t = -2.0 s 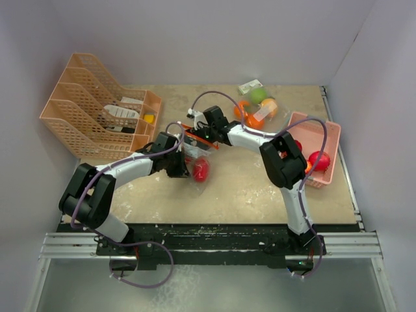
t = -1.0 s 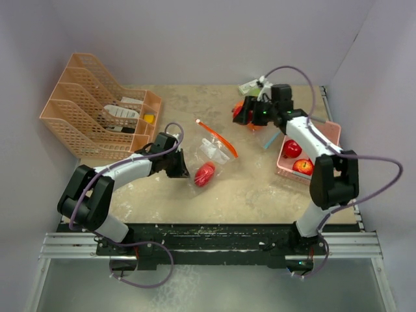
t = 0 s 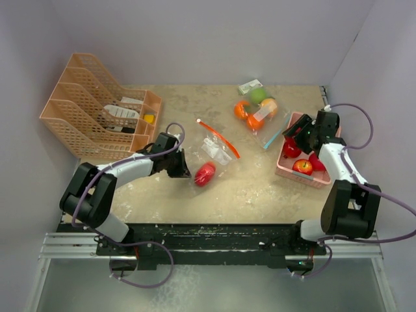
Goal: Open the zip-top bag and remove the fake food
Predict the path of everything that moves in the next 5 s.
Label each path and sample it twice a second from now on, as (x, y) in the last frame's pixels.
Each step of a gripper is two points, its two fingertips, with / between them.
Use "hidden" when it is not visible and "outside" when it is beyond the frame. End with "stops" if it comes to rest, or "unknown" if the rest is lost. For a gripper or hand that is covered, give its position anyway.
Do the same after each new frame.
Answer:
clear bag with orange zipper: (211, 156) (212, 156) (212, 156) (213, 157) (211, 164) (210, 170) (204, 180) (213, 172) (218, 166) stops
oblong red fake fruit: (205, 174) (206, 174) (207, 173) (208, 174) (206, 180) (202, 186) (194, 190) (204, 181) (239, 142) (270, 133) (295, 133)
round red fake fruit: (294, 135) (301, 132) (307, 134) (310, 135) (310, 135) (310, 135) (310, 135) (310, 135) hidden hidden hidden
robot's right gripper: (285, 134)/(296, 144) (289, 124)/(304, 139) (261, 119)/(274, 126) (216, 143)/(218, 144) (212, 170)/(214, 170) (203, 181)/(211, 179) (198, 200)/(204, 193) (208, 188)/(214, 184) (232, 152)/(240, 151) (273, 124)/(282, 128) (288, 136)/(297, 144)

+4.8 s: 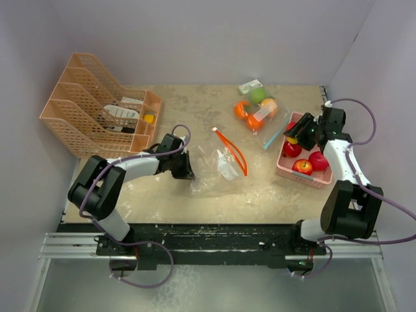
clear bag with blue zipper: (263, 116) (263, 116) (263, 116) (263, 116) (263, 116) (263, 116) (263, 116) (262, 116) (258, 121) (254, 123) (253, 124)
oblong red fake fruit: (292, 132) (300, 136) (309, 143) (311, 145) (313, 146) (313, 146) hidden hidden (317, 146) stops
orange fake fruit: (242, 109) (242, 109) (242, 109) (242, 109) (242, 109) (242, 109) (242, 109) (242, 109) (239, 111) (237, 115) (236, 115)
orange fake fruit: (255, 121) (255, 121) (255, 121) (255, 121) (255, 121) (255, 121) (255, 121) (255, 121) (252, 124) (248, 125) (248, 126)
green fake fruit: (259, 96) (259, 96) (259, 96) (259, 96) (259, 96) (259, 96) (259, 96) (258, 96) (255, 100) (251, 104) (251, 105)
robot's left gripper: (195, 178)/(195, 178) (195, 178)/(195, 178) (196, 178)/(196, 178) (197, 176)/(197, 176) (197, 174)/(197, 174) (197, 174)/(197, 174) (191, 166)/(203, 164) (186, 159)/(205, 157) (210, 149)/(222, 150) (216, 161)/(234, 169) (221, 167)/(221, 167)
robot's right gripper: (286, 134)/(294, 141) (289, 138)/(302, 149) (294, 138)/(306, 148) (293, 136)/(294, 138) (284, 151)/(284, 152) (284, 137)/(288, 140) (244, 121)/(259, 124) (246, 119)/(266, 121) (248, 134)/(256, 134) (248, 138)/(253, 138) (248, 138)/(252, 138)

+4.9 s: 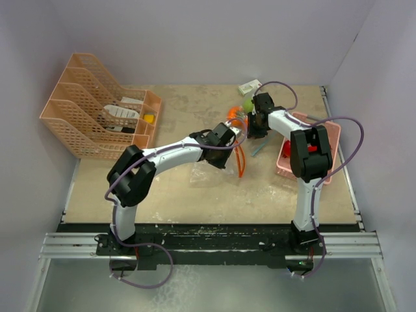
clear bag with orange zipper: (218, 162) (194, 147) (180, 138) (179, 144) (180, 146) (180, 144) (180, 144) (180, 145) (180, 148) stops
clear bag with blue zipper: (254, 123) (251, 126) (241, 132) (229, 136) (232, 148) (238, 148) (237, 144) (234, 140) (229, 136) (225, 134) (226, 133)
orange fake fruit: (236, 115) (234, 117) (224, 123) (211, 131) (208, 137) (216, 143) hidden hidden hidden (212, 135) (212, 135)
orange fake fruit: (248, 125) (247, 126) (238, 131) (223, 137) (227, 147) (232, 148) (233, 145) (231, 142) (226, 138) (222, 134) (222, 134)
yellow fake peach: hidden hidden hidden hidden hidden (243, 132) (242, 131) (239, 130) (235, 128) (231, 127) (231, 126)
green fake fruit: (251, 105) (249, 107) (240, 113) (227, 123) (227, 129) (228, 126) (227, 124) (225, 123) (221, 122) (217, 123) (216, 122)
robot's left gripper: (223, 167)/(223, 167) (178, 138)/(178, 138) (171, 142)/(190, 140) (181, 147)/(201, 145) (194, 152)/(214, 152) (215, 167)/(234, 170) (231, 171)/(234, 171) (218, 145)/(218, 145) (214, 147)/(214, 147) stops
robot's right gripper: (248, 138)/(253, 138) (247, 139)/(251, 139) (238, 144)/(238, 144) (217, 152)/(217, 152) (220, 131)/(241, 127) (238, 129)/(259, 129) (241, 135)/(259, 135) (243, 130)/(262, 133) (242, 128)/(256, 133) (243, 128)/(253, 133) (243, 125)/(255, 132)

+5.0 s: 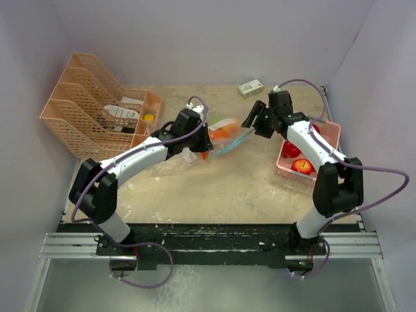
clear bag with blue zipper: (226, 133) (224, 133) (223, 133) (221, 135) (220, 137) (213, 132) (216, 129) (225, 132) (217, 142) (214, 142) (215, 138)
orange fake fruit: (212, 135) (211, 135) (207, 137) (207, 142) (211, 144) (209, 144) (216, 148) (226, 158) (212, 169) (210, 169) (213, 161)
orange fake fruit: (222, 134) (218, 134) (219, 136) (218, 139) (220, 142) (215, 138) (220, 136) (231, 140) (222, 149) (220, 149) (222, 145)
yellow fake peach: (231, 126) (228, 124) (232, 123) hidden hidden hidden (222, 123) (238, 118) (232, 126) (227, 128) (231, 123)
green fake fruit: (216, 122) (214, 122) hidden hidden hidden hidden (220, 124) (240, 126) (231, 131) hidden hidden
robot's left gripper: (213, 148)/(213, 148) (212, 148)/(212, 148) (207, 137)/(225, 138) (234, 128)/(251, 135) (238, 133)/(238, 133) (218, 115)/(218, 115) (222, 111)/(222, 111) (227, 116)/(227, 116) (225, 120)/(225, 120) (224, 118)/(224, 118) (221, 116)/(221, 117)
robot's right gripper: (243, 125)/(255, 132) (248, 128)/(248, 128) (250, 120)/(250, 120) (239, 113)/(239, 113) (238, 108)/(238, 108) (233, 101)/(245, 104) (233, 96)/(238, 93) (242, 102)/(244, 91) (241, 100)/(239, 90) (226, 100)/(223, 98) (226, 103)/(226, 103)

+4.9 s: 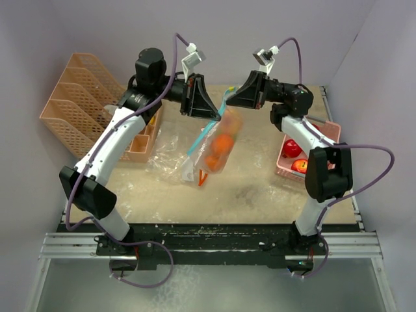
clear bag with blue zipper: (215, 138) (216, 138) (227, 114) (238, 109) (243, 146) (243, 163) stops
orange fake fruit: (213, 162) (212, 157) (222, 132) (230, 125) (232, 158) (232, 174) (230, 175) stops
orange fake fruit: (222, 144) (222, 147) (229, 127) (243, 123) (252, 158) (253, 171) (252, 173) stops
yellow fake peach: (231, 123) (234, 127) (242, 108) (248, 107) (249, 142) (249, 157) (247, 159) stops
green fake fruit: hidden hidden (248, 102) (258, 107) (268, 142) (267, 156) stops
robot's left gripper: (221, 116)/(221, 116) (220, 113)/(220, 117) (215, 113)/(217, 116) (217, 107)/(219, 110) (219, 99)/(220, 103) (232, 112)/(234, 115) (249, 136)/(253, 140) (251, 141)/(254, 144) (251, 142)/(254, 144) (251, 141)/(254, 143) (249, 136)/(255, 141)
robot's right gripper: (226, 102)/(226, 102) (229, 110)/(229, 110) (241, 92)/(241, 92) (252, 66)/(252, 66) (247, 120)/(247, 120) (248, 151)/(248, 151) (245, 149)/(245, 149) stops

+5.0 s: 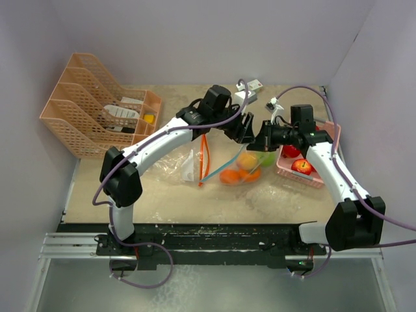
robot's left gripper: (248, 135)/(256, 141) (255, 139)/(255, 139) (249, 137)/(249, 137) (239, 134)/(239, 134) (241, 133)/(241, 133) (242, 135)/(242, 135) (240, 130)/(242, 132) (233, 126)/(242, 129) (233, 125)/(245, 129) (233, 125)/(238, 127) (231, 131)/(236, 133)
robot's right gripper: (246, 148)/(246, 148) (246, 147)/(246, 147) (246, 145)/(246, 145) (243, 137)/(243, 137) (244, 134)/(247, 134) (238, 138)/(243, 135) (235, 139)/(235, 139) stops

